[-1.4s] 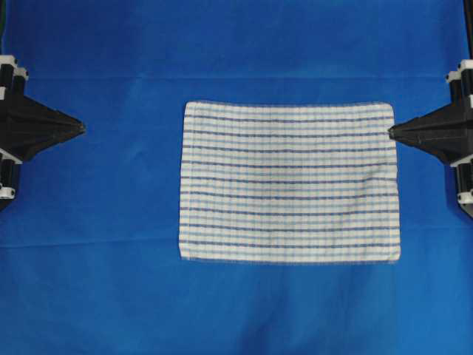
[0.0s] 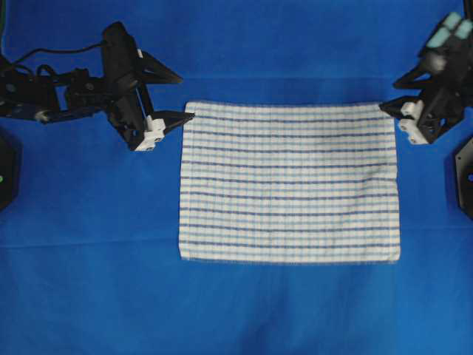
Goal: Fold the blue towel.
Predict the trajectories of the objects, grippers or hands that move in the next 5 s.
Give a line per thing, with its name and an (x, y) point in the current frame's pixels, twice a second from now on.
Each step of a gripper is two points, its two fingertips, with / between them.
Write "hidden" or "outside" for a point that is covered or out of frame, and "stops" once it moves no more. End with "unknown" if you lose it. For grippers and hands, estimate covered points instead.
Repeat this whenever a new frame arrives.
blue-striped white towel: (289, 183) (289, 183) (289, 183) (289, 183) (289, 183) (289, 192) (289, 211) (288, 218) stops
robot's left gripper: (182, 78)/(195, 120) (188, 86)/(202, 124) (195, 93)/(202, 111) (194, 112)/(195, 116) (195, 106)/(196, 110) (197, 138)/(198, 142) (188, 210)/(188, 214) (184, 239)/(183, 243) (190, 230)/(188, 244) (195, 203)/(192, 239) (191, 170)/(193, 205)
robot's right gripper: (378, 114)/(400, 80) (374, 119)/(398, 89) (379, 108)/(390, 94) (380, 103)/(388, 93) (386, 96)/(395, 84) (385, 137)/(391, 125) (388, 203)/(391, 189) (393, 239)/(394, 225) (388, 247)/(388, 232) (388, 252)/(392, 210) (378, 194)/(392, 157)

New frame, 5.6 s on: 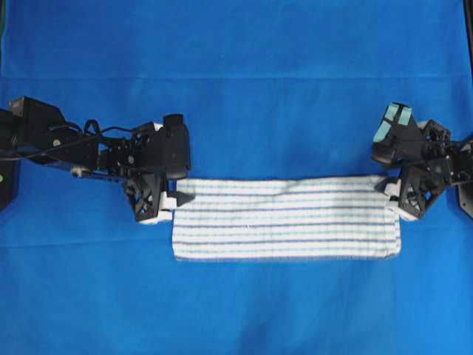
blue-striped white towel: (287, 219) (287, 217) (283, 206) (281, 194) (289, 170) (295, 152) (306, 146) (317, 148) (304, 150) (279, 154) (268, 154)
robot's left gripper: (189, 167)/(191, 201) (191, 186)/(191, 190) (183, 187)/(183, 191) (179, 180)/(179, 184) (218, 197)/(217, 201) (277, 233)/(276, 238) (325, 251)/(324, 256) (350, 255)/(349, 260) (301, 247)/(301, 252) (264, 244)/(264, 248) (250, 225)/(248, 264)
robot's right gripper: (376, 197)/(390, 161) (379, 185)/(383, 173) (377, 176)/(382, 163) (386, 161)/(392, 148) (371, 127)/(378, 114) (334, 68)/(343, 55) (305, 37)/(314, 25) (331, 35)/(340, 22) (287, 46)/(296, 35) (257, 47)/(265, 35) (250, 61)/(272, 24)

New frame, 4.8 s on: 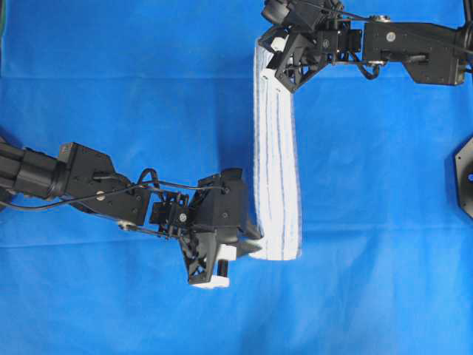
blue-striped white towel: (276, 154) (257, 155) (257, 155) (257, 155) (257, 155) (257, 155) (257, 154) (257, 153) (258, 153) (258, 158) (259, 185)
robot's left gripper: (262, 240)/(261, 253) (213, 215)/(209, 257) (193, 135)/(195, 176) (188, 107)/(194, 148) (204, 54)/(224, 91) (213, 38)/(237, 68) (221, 40)/(240, 64) (234, 59)/(236, 62) (240, 48)/(242, 51) (239, 70)/(241, 73) (243, 155)/(244, 159)
robot's right gripper: (256, 48)/(265, 35) (266, 64)/(288, 26) (303, 102)/(318, 58) (320, 109)/(333, 64) (300, 67)/(323, 31) (277, 68)/(300, 37) (276, 69)/(296, 42) (280, 65)/(288, 53) (283, 55)/(292, 43) (286, 75)/(294, 62) (294, 150)/(298, 134)

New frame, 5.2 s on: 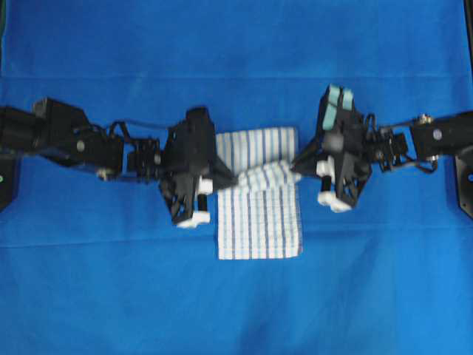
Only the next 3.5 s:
blue-striped white towel: (259, 193) (259, 203) stops
robot's left gripper: (237, 183)/(237, 187) (233, 224)/(233, 229) (232, 224)/(231, 230) (220, 197)/(217, 239) (182, 167)/(174, 217) (106, 131)/(97, 185) (68, 124)/(62, 173) (67, 123)/(62, 172)
robot's right gripper: (294, 177)/(296, 161) (300, 214)/(301, 196) (297, 216)/(298, 198) (293, 232)/(294, 189) (314, 204)/(316, 154) (381, 180)/(380, 125) (403, 185)/(399, 135) (399, 175)/(398, 126)

